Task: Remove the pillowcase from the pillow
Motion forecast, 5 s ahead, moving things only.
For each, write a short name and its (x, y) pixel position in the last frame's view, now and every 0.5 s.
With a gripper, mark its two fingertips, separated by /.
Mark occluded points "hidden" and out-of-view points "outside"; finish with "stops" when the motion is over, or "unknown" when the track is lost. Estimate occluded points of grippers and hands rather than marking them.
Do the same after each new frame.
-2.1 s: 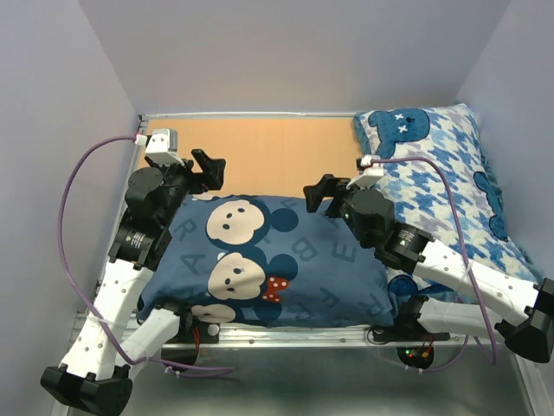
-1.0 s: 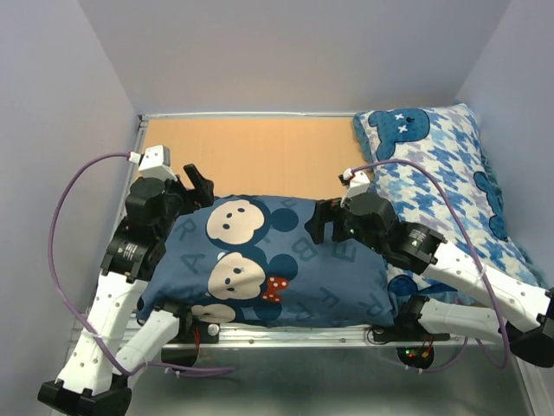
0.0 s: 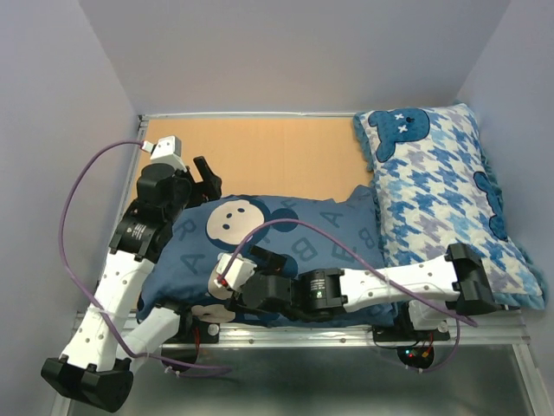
blue cartoon mouse pillowcase: (267, 260) (267, 259) (264, 243) (281, 203) (267, 183) (263, 179) (260, 177) (264, 180) (277, 190) (242, 200) (248, 198)
robot's left gripper: (190, 185)/(220, 179) (183, 168)/(213, 163) (185, 161)/(215, 161) (183, 167)/(213, 167) (202, 200)/(224, 192) (219, 188)/(237, 179) (224, 192)/(241, 181) (241, 176)/(241, 176) (235, 160)/(235, 160) (254, 112)/(254, 112) (233, 137)/(239, 134)
robot's right gripper: (243, 287)/(257, 254) (246, 272)/(252, 259) (244, 221)/(244, 221) (255, 158)/(255, 158) (261, 135)/(261, 135) (262, 134)/(262, 134) (261, 129)/(261, 129) (261, 129)/(261, 129) (274, 115)/(275, 115) (261, 157)/(264, 157) (287, 117)/(311, 119)

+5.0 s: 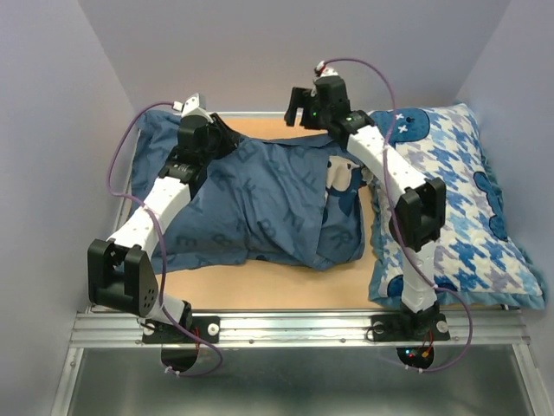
robot's left gripper: (233, 137)/(239, 134) (245, 124)/(266, 121) (302, 165)/(324, 170) (306, 186)/(324, 191) (296, 181)/(298, 181) (290, 189)/(295, 189) (300, 185)/(318, 188) (306, 191)/(306, 191) (294, 185)/(294, 185) (286, 189)/(286, 189) (293, 192)/(293, 192)
robot's right gripper: (287, 116)/(311, 119) (337, 114)/(363, 122) (340, 186)/(351, 189) (349, 192)/(349, 193) (354, 192)/(355, 192) (344, 187)/(361, 191) (325, 182)/(344, 185) (323, 181)/(343, 184) (312, 185)/(331, 186) (349, 207)/(349, 207) (340, 244)/(340, 244)

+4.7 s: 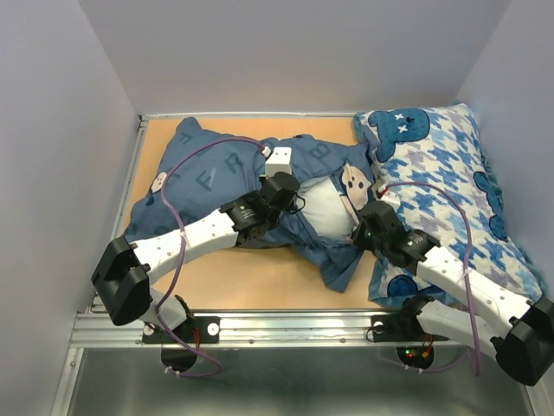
blue cartoon mouse pillowcase: (253, 194) (248, 190) (244, 185) (244, 185) (244, 186) (242, 181) (240, 173) (238, 171) (234, 177) (228, 180) (227, 179)
white pillow: (249, 192) (245, 187) (241, 182) hidden (241, 183) (239, 178) (234, 169) (230, 166) (225, 170) (222, 173) (228, 176)
robot's left gripper: (288, 190)/(288, 190) (294, 194)/(294, 194) (316, 185)/(334, 192) (312, 207)/(335, 214) (310, 207)/(337, 215) (317, 196)/(317, 196) (312, 163)/(312, 163) (301, 143)/(301, 143) (282, 179)/(282, 179) (285, 187)/(285, 187) (285, 199)/(285, 199)
robot's right gripper: (354, 236)/(354, 236) (331, 236)/(331, 236) (323, 228)/(323, 228) (324, 227)/(324, 227) (329, 229)/(329, 229) (331, 221)/(331, 221) (329, 218)/(329, 218) (326, 222)/(326, 222) (314, 220)/(329, 223) (312, 187)/(334, 190) (342, 173)/(344, 173)

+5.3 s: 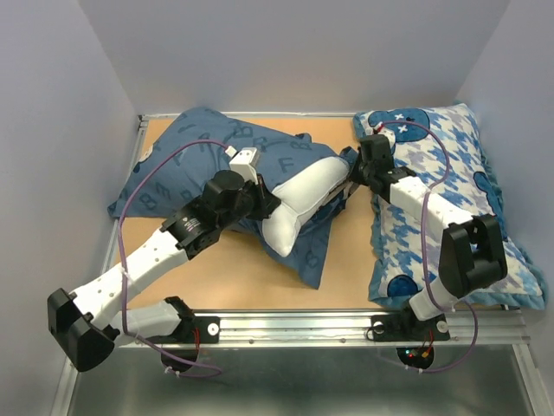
white pillow: (238, 180) (241, 182) (244, 173) (243, 175) (243, 183) (244, 190) (244, 190) (244, 189) (245, 185) (248, 183) (251, 181)
robot's left gripper: (278, 200)/(278, 200) (265, 193)/(265, 193) (269, 154)/(269, 154) (282, 153)/(282, 153) (309, 198)/(317, 197) (313, 202)/(324, 202) (312, 200)/(314, 200) (319, 207)/(319, 207) (308, 182)/(325, 185) (282, 165)/(302, 168) (294, 183)/(307, 186)
robot's right gripper: (354, 172)/(356, 172) (322, 174)/(323, 175) (313, 168)/(327, 176) (340, 156)/(358, 166) (330, 181)/(348, 193) (328, 201)/(343, 210) (326, 207)/(337, 213) (324, 211)/(330, 216) (327, 190)/(328, 190) (333, 184)/(334, 184) (334, 180)/(336, 180)

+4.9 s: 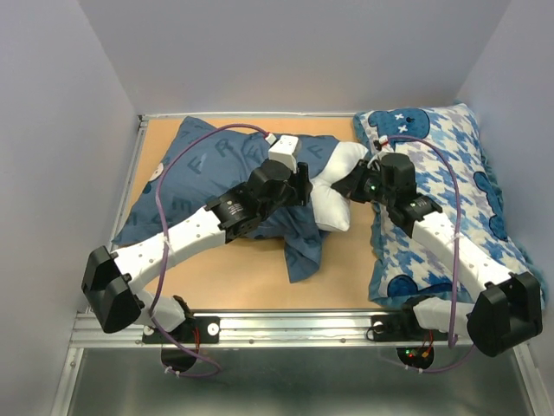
blue cartoon mouse pillowcase: (235, 186) (236, 184) (249, 183) (266, 178) (260, 169) (252, 167) (254, 154) (259, 144) (269, 140) (262, 138) (261, 144)
white pillow: (249, 182) (257, 175) (277, 163) (297, 147) (298, 141) (294, 143) (290, 149) (279, 170) (265, 184) (252, 175) (253, 183)
robot's left gripper: (294, 181)/(311, 185) (285, 170)/(285, 170) (224, 155)/(224, 155) (241, 167)/(269, 166) (283, 185)/(312, 193) (291, 213)/(291, 213) (273, 201)/(273, 201) (237, 178)/(237, 178) (202, 157)/(219, 149) (191, 168)/(210, 156) (228, 211)/(246, 197)
robot's right gripper: (334, 185)/(335, 185) (335, 170)/(337, 171) (342, 153)/(344, 154) (346, 117)/(348, 117) (340, 107)/(342, 107) (343, 102)/(345, 102) (347, 109)/(349, 110) (309, 205)/(311, 205) (235, 233)/(237, 232) (222, 223)/(234, 212) (269, 209)/(290, 198)

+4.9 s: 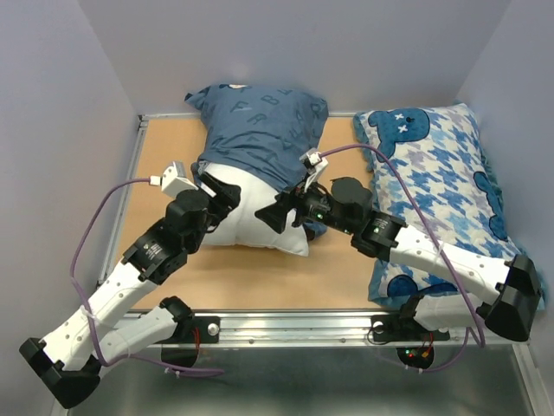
blue cartoon mouse pillowcase: (261, 144) (261, 144) (261, 144) (261, 143) (261, 145) (259, 150) (259, 152) (260, 150) (264, 146) (266, 149) (260, 157)
white pillow: (254, 183) (252, 183) (249, 184) (245, 182) (241, 182) (235, 185) (234, 185) (234, 181) (230, 183) (220, 188) (201, 186)
robot's left gripper: (221, 201)/(238, 187) (260, 242)/(281, 228) (265, 242)/(287, 227) (258, 225)/(258, 225) (254, 226)/(254, 226) (244, 227)/(244, 227) (244, 225)/(244, 225) (244, 220)/(244, 220) (243, 213)/(243, 213) (225, 212)/(225, 212) (182, 190)/(182, 190)
robot's right gripper: (256, 210)/(275, 196) (289, 206)/(311, 200) (282, 213)/(282, 213) (276, 212)/(285, 210) (274, 206)/(287, 202) (294, 184)/(294, 184) (273, 207)/(287, 200) (277, 218)/(281, 216) (302, 173)/(302, 173) (308, 168)/(308, 168) (296, 172)/(296, 172)

